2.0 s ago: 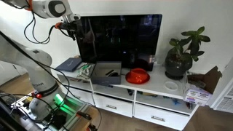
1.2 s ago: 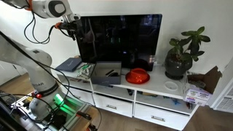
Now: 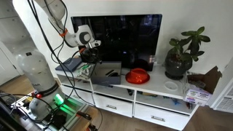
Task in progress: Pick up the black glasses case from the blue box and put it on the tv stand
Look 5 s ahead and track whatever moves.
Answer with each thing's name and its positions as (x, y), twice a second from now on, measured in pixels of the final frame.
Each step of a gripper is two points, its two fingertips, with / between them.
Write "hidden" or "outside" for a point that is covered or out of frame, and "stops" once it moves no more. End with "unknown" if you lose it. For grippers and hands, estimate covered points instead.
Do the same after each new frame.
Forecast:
black glasses case: (114, 75) (114, 75) (114, 75) (114, 75) (114, 75) (114, 75) (115, 74) (115, 73) (117, 70) (127, 68) (136, 68)
gripper: (101, 64)/(96, 62) (103, 67)/(98, 65) (105, 68)/(100, 66) (111, 72)/(106, 70) (113, 75)/(108, 72) (115, 75)/(110, 73) (114, 75)/(112, 75) (114, 72)/(113, 72) (114, 65)/(113, 64) (124, 62)/(123, 62) (135, 65)/(134, 64)

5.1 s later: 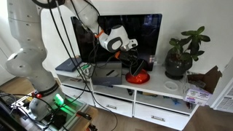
black glasses case: (138, 68) (145, 69) (152, 72) (156, 75) (158, 77) (158, 78) stops
gripper: (135, 64)/(134, 64) (141, 64)/(140, 64) (147, 68)/(146, 68) (152, 74)/(151, 74) (155, 75)/(154, 75) (154, 75)/(152, 75) (157, 72)/(150, 73) (158, 69)/(149, 69) (155, 61)/(145, 59) (149, 57)/(140, 56) (140, 55)/(131, 53)

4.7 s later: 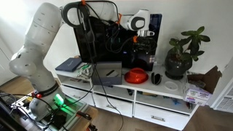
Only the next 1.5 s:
gripper: (146, 56)/(137, 55) (133, 55)/(124, 53) (115, 55)/(106, 52) (102, 56)/(92, 53)

